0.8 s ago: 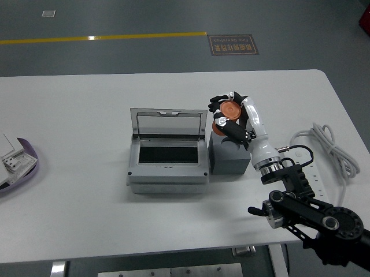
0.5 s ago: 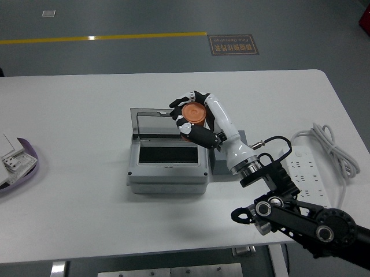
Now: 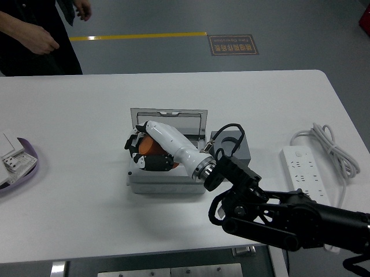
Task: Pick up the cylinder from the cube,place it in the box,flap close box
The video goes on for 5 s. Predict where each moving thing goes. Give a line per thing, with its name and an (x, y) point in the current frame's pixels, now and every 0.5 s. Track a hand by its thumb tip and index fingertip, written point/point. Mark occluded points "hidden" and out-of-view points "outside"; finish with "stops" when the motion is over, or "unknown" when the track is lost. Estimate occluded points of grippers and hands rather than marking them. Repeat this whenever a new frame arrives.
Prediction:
orange cylinder: (158, 152) (168, 153) (169, 156) (165, 158) stops
transparent hinged box lid: (169, 123) (169, 123) (168, 123) (168, 123) (168, 124) (168, 127) (168, 141) (168, 151) stops
white and black robot hand: (131, 148)/(125, 148) (150, 154)/(146, 148) (151, 161)/(150, 148) (139, 148)/(145, 127) (150, 121)/(160, 99) (162, 132)/(170, 110) (163, 141)/(168, 123) (188, 125)/(191, 112) (244, 96)/(247, 83) (284, 94)/(284, 82) (299, 99)/(298, 92)
human hand on the left: (58, 47)/(53, 50) (107, 84)/(101, 102) (136, 104)/(128, 131) (144, 108)/(133, 137) (143, 109)/(132, 137) (143, 112)/(131, 137) (121, 92)/(109, 115) (105, 76)/(93, 99) outside outside outside
human hand on the right: (80, 15)/(86, 20) (152, 68)/(172, 81) (186, 102)/(207, 122) (189, 109)/(208, 133) (189, 110)/(208, 136) (189, 112)/(207, 136) (182, 101)/(194, 116) (177, 93)/(183, 101) outside outside outside

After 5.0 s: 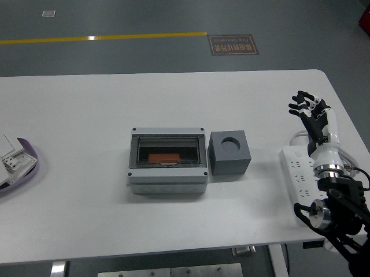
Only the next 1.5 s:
white and black robot hand: (299, 99)/(298, 92) (302, 113)/(301, 99) (315, 114)/(316, 98) (324, 102)/(324, 91)

